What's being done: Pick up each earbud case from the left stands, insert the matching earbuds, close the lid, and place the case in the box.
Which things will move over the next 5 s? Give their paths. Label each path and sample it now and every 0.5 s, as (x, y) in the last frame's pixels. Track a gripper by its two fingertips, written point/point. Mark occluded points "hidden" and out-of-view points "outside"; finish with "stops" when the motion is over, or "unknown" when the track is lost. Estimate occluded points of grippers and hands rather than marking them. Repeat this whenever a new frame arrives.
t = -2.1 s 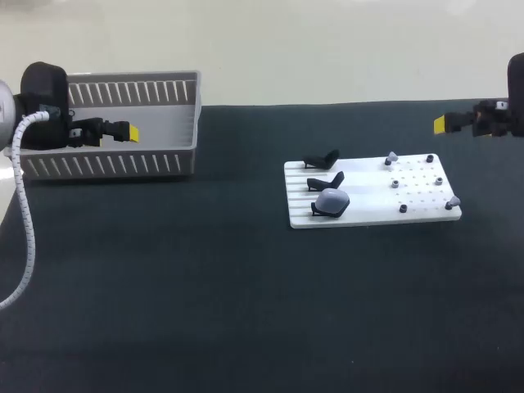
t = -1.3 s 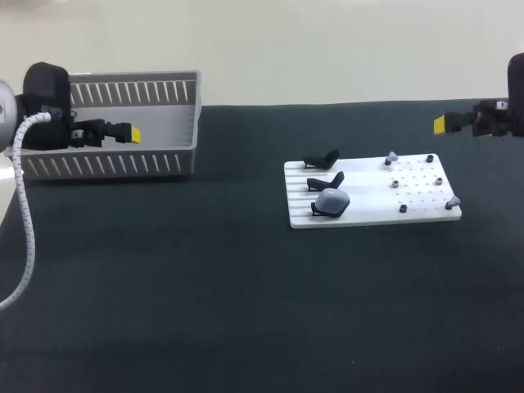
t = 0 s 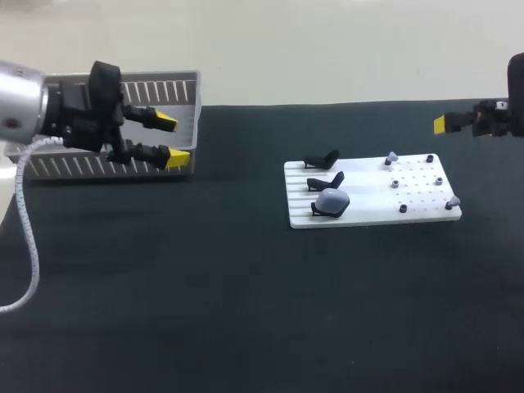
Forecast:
robot's left gripper: (173, 129)/(185, 161) (208, 130)/(214, 163) (212, 127)/(216, 158) (237, 138)/(238, 172) (264, 149)/(263, 183) (274, 173)/(276, 209) (289, 177)/(289, 212) (299, 184)/(299, 213) (304, 193)/(304, 214) (310, 195)/(310, 214) (313, 196)/(313, 215)

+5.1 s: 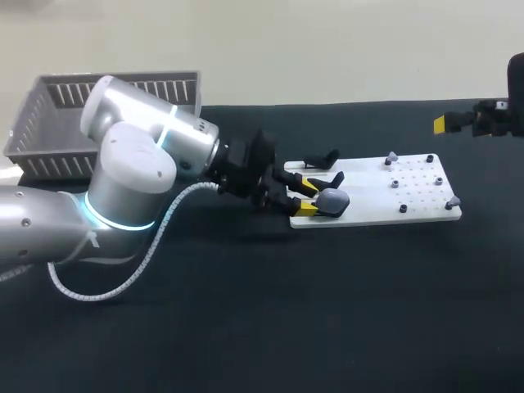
lavender earbud case: (332, 201) (332, 201) (332, 201) (332, 201) (332, 201) (333, 197) (335, 175) (334, 166) stops
robot's left gripper: (314, 196)/(313, 214) (317, 196)/(316, 214) (321, 196)/(320, 213) (325, 197)/(324, 213) (327, 197)/(326, 212) (328, 197)/(327, 208) (330, 172)/(328, 185) (330, 164)/(330, 177) stops
robot's right gripper: (437, 129)/(473, 133) (437, 129)/(473, 133) (437, 129)/(473, 133) (437, 129)/(473, 133) (437, 129)/(473, 133) (437, 129)/(473, 133) (437, 129)/(473, 133) (437, 129)/(473, 133) (437, 129)/(473, 133) (437, 129)/(473, 133) (428, 138)/(464, 136)

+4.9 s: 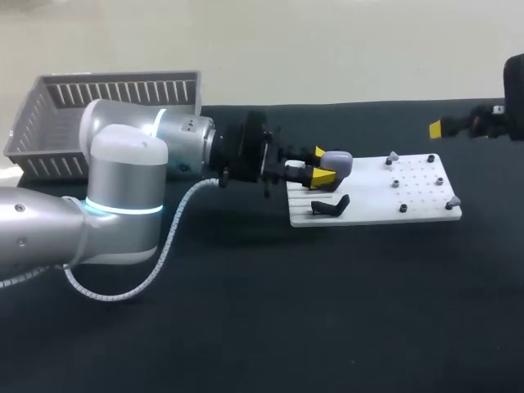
robot's right gripper: (433, 134)/(469, 134) (407, 153)/(443, 145) (381, 173)/(418, 161) (350, 182)/(386, 169) (340, 179)/(377, 168) (342, 176)/(380, 166) (344, 173)/(383, 164) (347, 154)/(386, 146) (381, 155)/(425, 141) (424, 183)/(474, 168) (440, 206)/(475, 194)

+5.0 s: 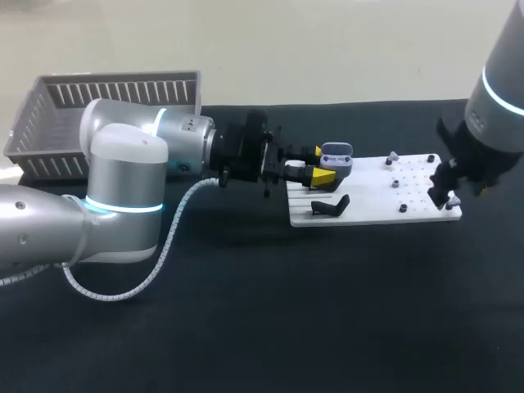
lavender earbud: (454, 201) (454, 201) (454, 201) (454, 201) (454, 201) (455, 201) (447, 195) (425, 178) (403, 160) (392, 155) (381, 149)
robot's right gripper: (440, 206)/(475, 194) (446, 209)/(467, 201) (447, 209)/(468, 201) (447, 208)/(466, 201) (448, 207)/(462, 202) (450, 207)/(461, 204) (454, 197)/(463, 195) (440, 184)/(450, 181) (400, 167)/(411, 163) (396, 164)/(406, 161) (379, 155)/(390, 153)

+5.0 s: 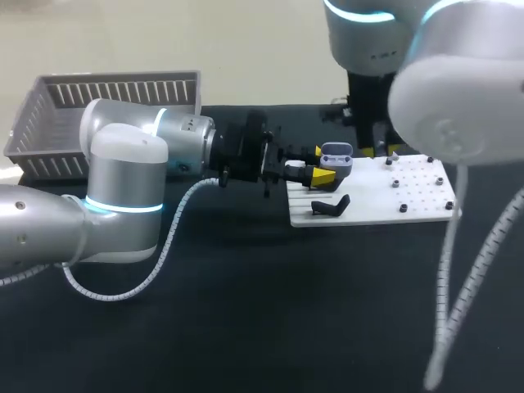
lavender earbud: (381, 149) (356, 142) (354, 142) (353, 146) (345, 140) (344, 139) (344, 142) (345, 148) (345, 152) (343, 155) (343, 157)
robot's right gripper: (379, 155)/(390, 153) (353, 145)/(364, 145) (351, 143)/(362, 142) (352, 148)/(363, 150) (344, 140)/(354, 143) (343, 141)/(353, 144) (341, 144)/(350, 147) (346, 148)/(355, 152) (344, 150)/(353, 154) (342, 151)/(350, 155) (342, 154)/(350, 158)

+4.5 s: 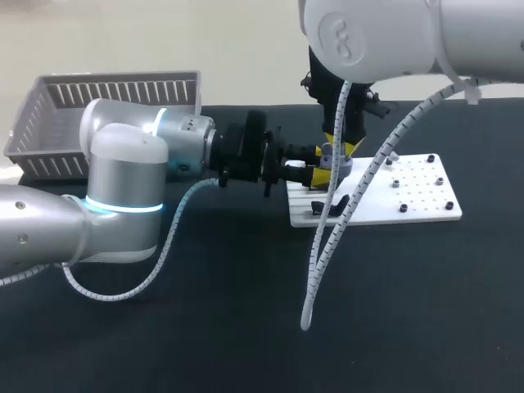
robot's right gripper: (342, 151)/(350, 155) (342, 154)/(350, 158) (335, 155)/(353, 163) (345, 129)/(391, 155) (397, 123)/(442, 155) (406, 123)/(454, 148) (405, 115)/(453, 136) (405, 115)/(453, 136) (391, 115)/(442, 128) (390, 133)/(439, 144) (381, 141)/(421, 149)

